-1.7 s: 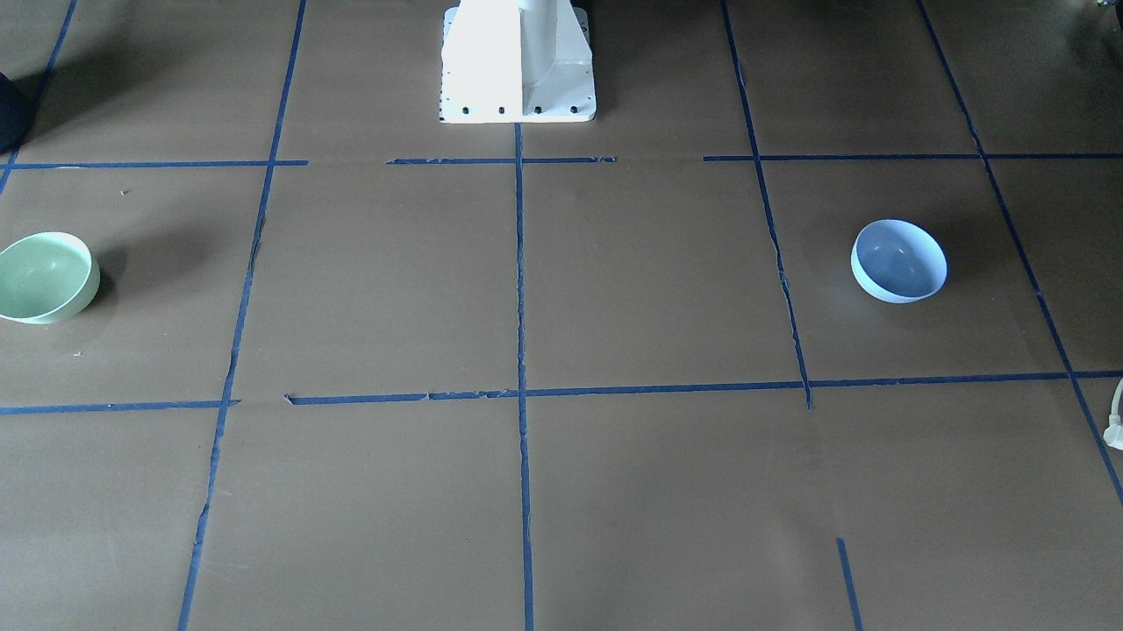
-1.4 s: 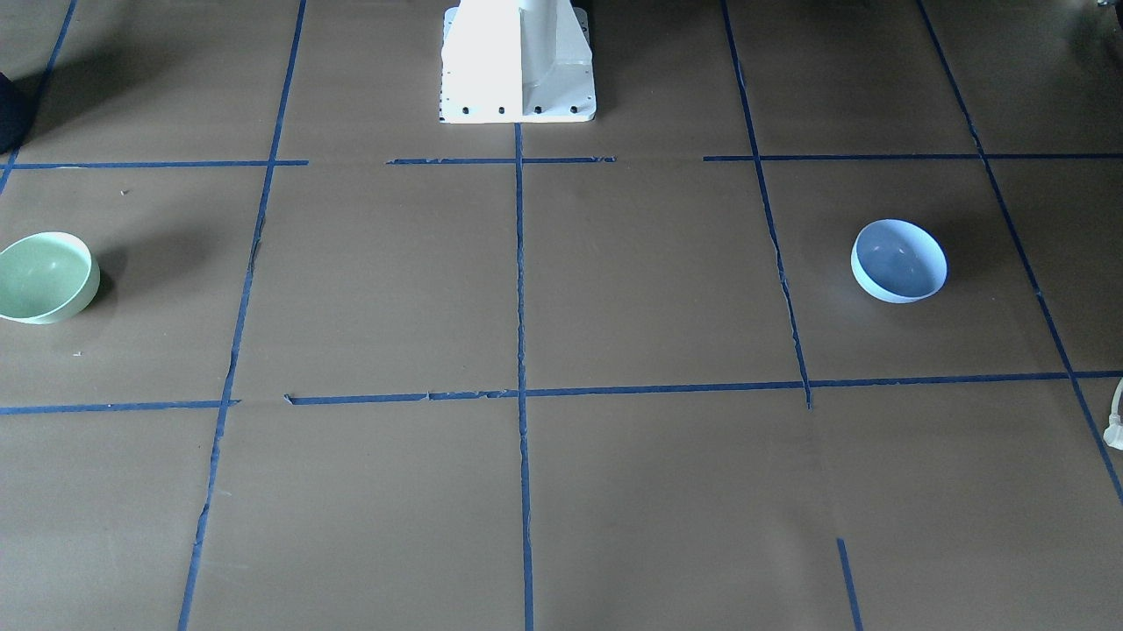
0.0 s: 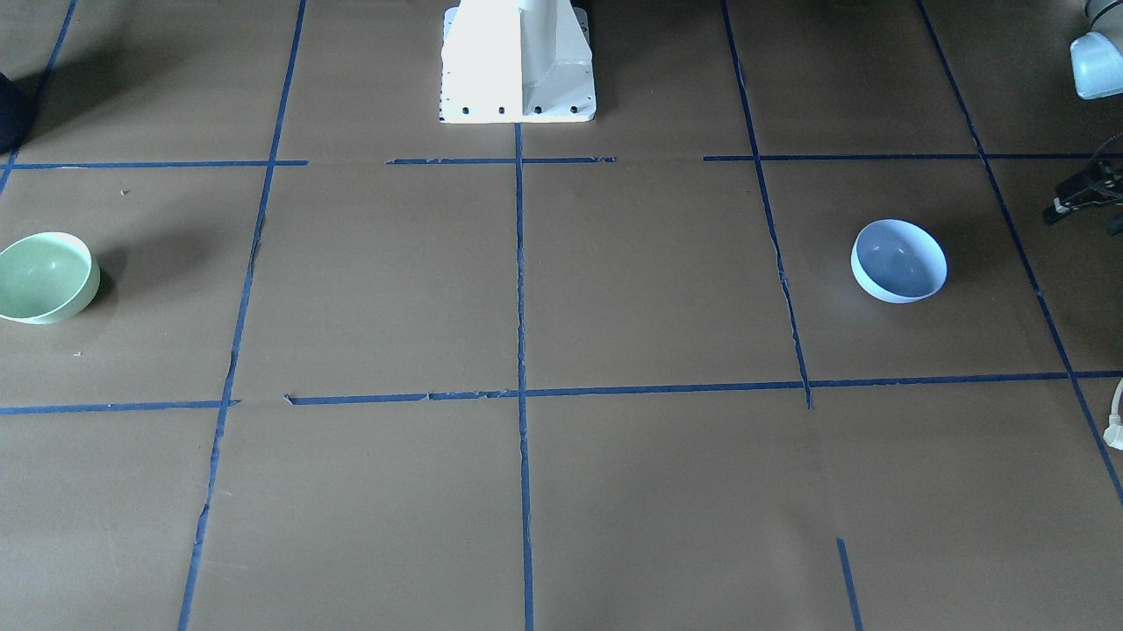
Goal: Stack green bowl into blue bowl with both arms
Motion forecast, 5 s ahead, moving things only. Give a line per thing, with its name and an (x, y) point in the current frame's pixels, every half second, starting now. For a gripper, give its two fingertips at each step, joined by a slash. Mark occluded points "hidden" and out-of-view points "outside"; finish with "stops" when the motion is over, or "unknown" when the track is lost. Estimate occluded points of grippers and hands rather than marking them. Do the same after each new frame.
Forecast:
blue bowl: (898, 261) (894, 264) (889, 267) (885, 270) (708, 270) (553, 268) (537, 261) (521, 253) stops
robot's left gripper: (1096, 231)/(1040, 222) (998, 247)/(947, 245) (952, 259)/(910, 257) (917, 273)/(907, 272) (763, 292)/(760, 292) (577, 265)/(574, 265) (554, 253)/(551, 253) (562, 248)/(543, 249) (588, 232)/(531, 231) (597, 233)/(541, 233) (600, 233)/(544, 233)
robot's right gripper: outside outside outside outside outside outside outside outside outside (12, 273)/outside (30, 279)/outside

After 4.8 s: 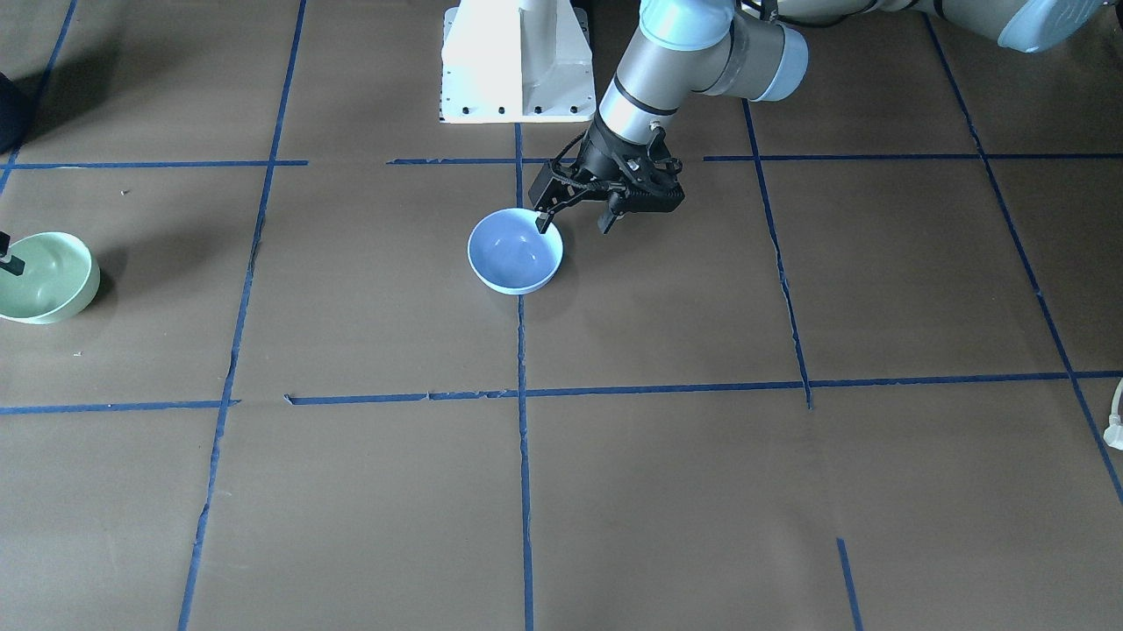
green bowl: (46, 277) (55, 272) (70, 266) (217, 254) (365, 242) (513, 230) (522, 239) stops
robot's left gripper: (599, 233)/(543, 233) (601, 233)/(545, 234) (604, 233)/(547, 233) (639, 195)/(582, 186) (656, 191)/(599, 180) (656, 195)/(599, 185) (655, 195)/(599, 186) (656, 197)/(600, 189) (727, 221)/(667, 213) (893, 230)/(830, 221) (1102, 218)/(1034, 202)
robot's right gripper: (24, 276)/outside (29, 285)/(2, 292) (41, 287)/(38, 288) (226, 260)/(224, 261) (453, 237)/(450, 237) (483, 241)/(480, 241) (484, 244)/(481, 244) (498, 243)/(462, 245) (339, 257)/(284, 257) (77, 290)/(12, 302) outside

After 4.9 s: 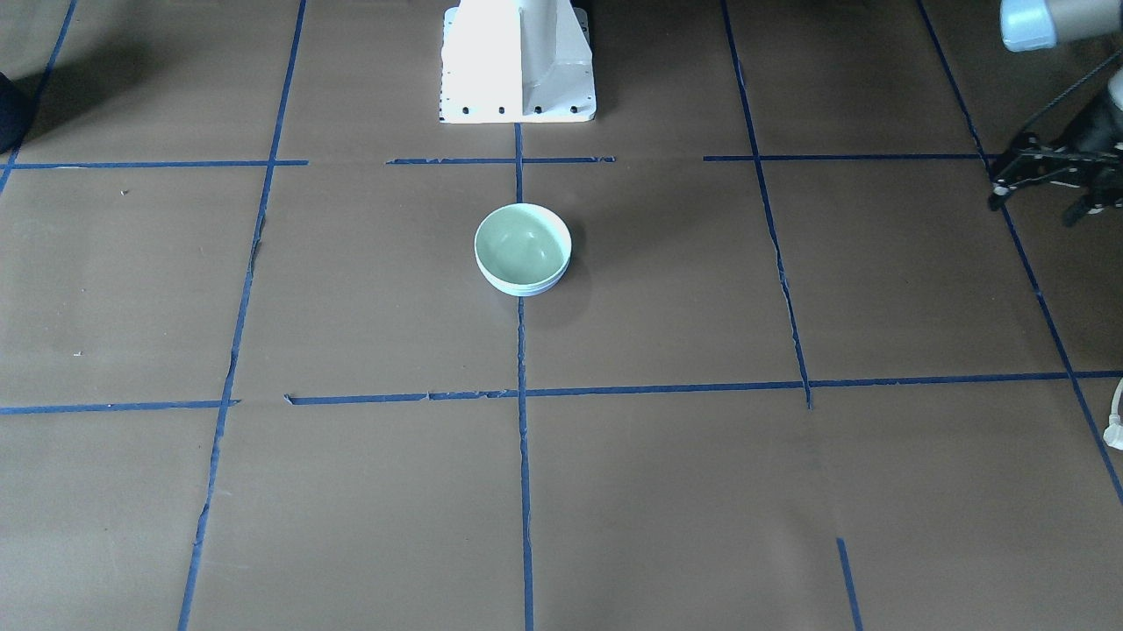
robot's left gripper: (1068, 222)/(1000, 207) outside/(1117, 179) outside outside outside outside/(1121, 165) outside outside outside stops

